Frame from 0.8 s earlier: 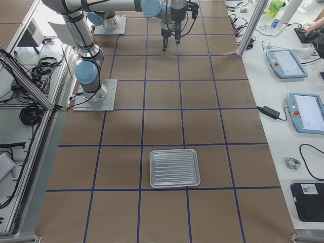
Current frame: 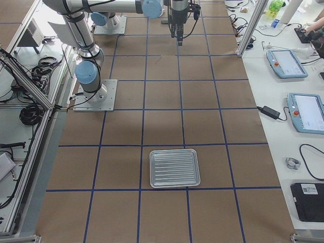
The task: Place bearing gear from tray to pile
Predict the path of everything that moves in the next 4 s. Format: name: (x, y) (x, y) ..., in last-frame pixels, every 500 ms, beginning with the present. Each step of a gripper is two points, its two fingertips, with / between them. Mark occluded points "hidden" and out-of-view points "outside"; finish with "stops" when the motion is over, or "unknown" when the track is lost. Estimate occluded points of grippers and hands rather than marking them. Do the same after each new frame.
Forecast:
robot's left gripper: (173, 37)/(172, 38) (174, 22)/(173, 24) (169, 17)/(168, 18) (168, 17)/(167, 18) (169, 15)/(167, 19) (171, 8)/(169, 14) outside outside outside
robot's right gripper: (180, 35)/(180, 45) (179, 38)/(179, 48) (171, 33)/(172, 43) stops

